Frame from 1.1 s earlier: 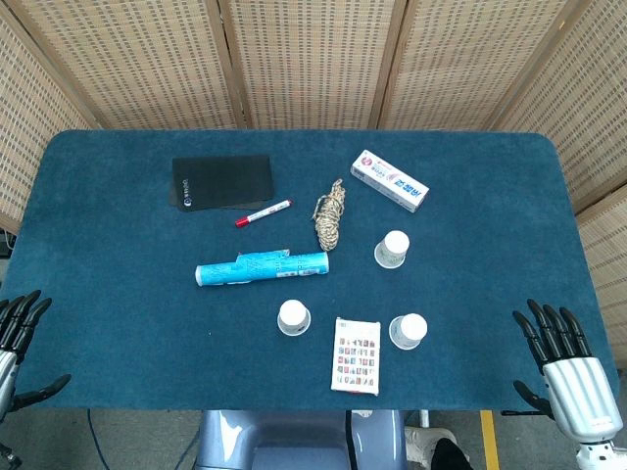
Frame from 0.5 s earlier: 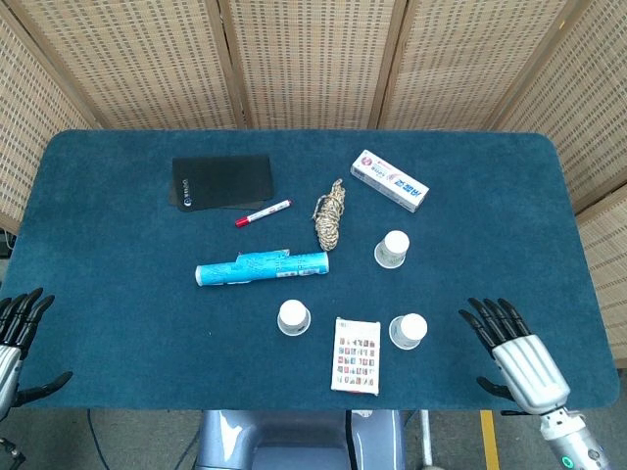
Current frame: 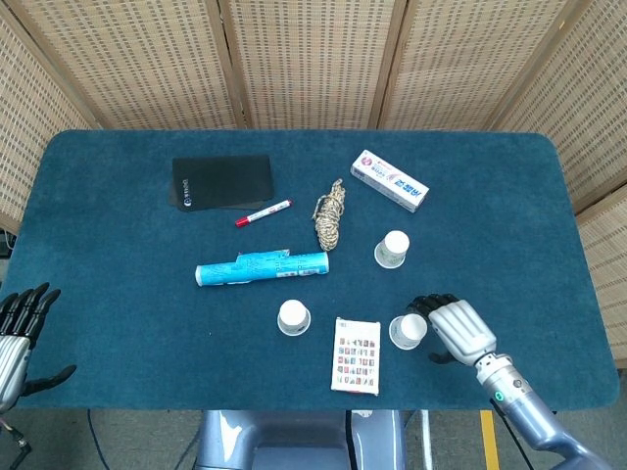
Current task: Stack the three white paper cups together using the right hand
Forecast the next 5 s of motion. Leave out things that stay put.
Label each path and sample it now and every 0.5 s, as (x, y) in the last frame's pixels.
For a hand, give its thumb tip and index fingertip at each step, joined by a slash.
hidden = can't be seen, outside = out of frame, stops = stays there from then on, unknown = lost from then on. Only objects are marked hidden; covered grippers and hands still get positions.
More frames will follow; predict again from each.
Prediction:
white paper cup: (408, 331) (408, 331) (402, 319) (400, 269) (409, 234) (404, 237) (394, 245) stops
left robot hand: (75, 367)/(59, 291) (76, 366)/(61, 290) (77, 363)/(62, 287) (78, 356)/(62, 281) (79, 351)/(64, 277) (81, 351)/(66, 277) (82, 350)/(67, 276) (82, 349)/(67, 276) (76, 348)/(59, 274) stops
right robot hand: (429, 356)/(408, 308) (420, 350)/(401, 307) (410, 329)/(398, 298) (407, 281)/(398, 249) (414, 244)/(408, 214) (409, 246)/(403, 217) (391, 273)/(372, 225) (356, 302)/(325, 254) (306, 327)/(270, 294) (298, 331)/(264, 300) (295, 330)/(266, 301)

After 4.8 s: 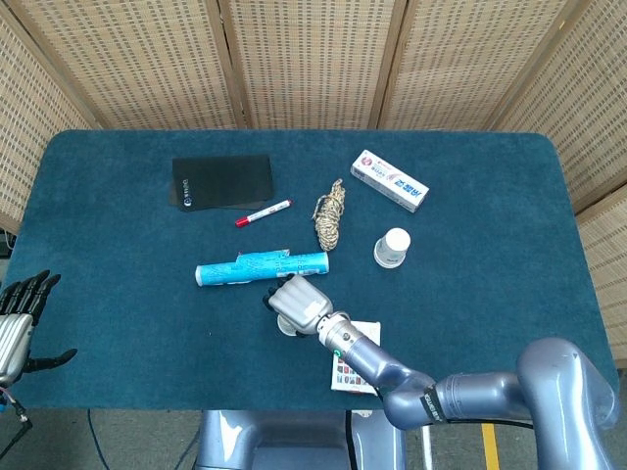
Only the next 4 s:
white paper cup: (294, 317) (290, 313) (334, 254) (377, 234) (391, 235) (395, 240) (394, 245) stops
left robot hand: (76, 351)/(60, 275) (76, 351)/(61, 276) (80, 351)/(65, 276) (84, 351)/(71, 278) (86, 352)/(74, 278) (86, 352)/(74, 278) (85, 352)/(72, 279) (80, 346)/(63, 272) (80, 351)/(62, 277)
right robot hand: (297, 333)/(265, 303) (293, 326)/(269, 299) (336, 268)/(320, 236) (377, 247)/(367, 216) (389, 246)/(381, 215) (394, 250)/(384, 208) (395, 258)/(379, 192) (440, 265)/(424, 198) (494, 329)/(489, 260)

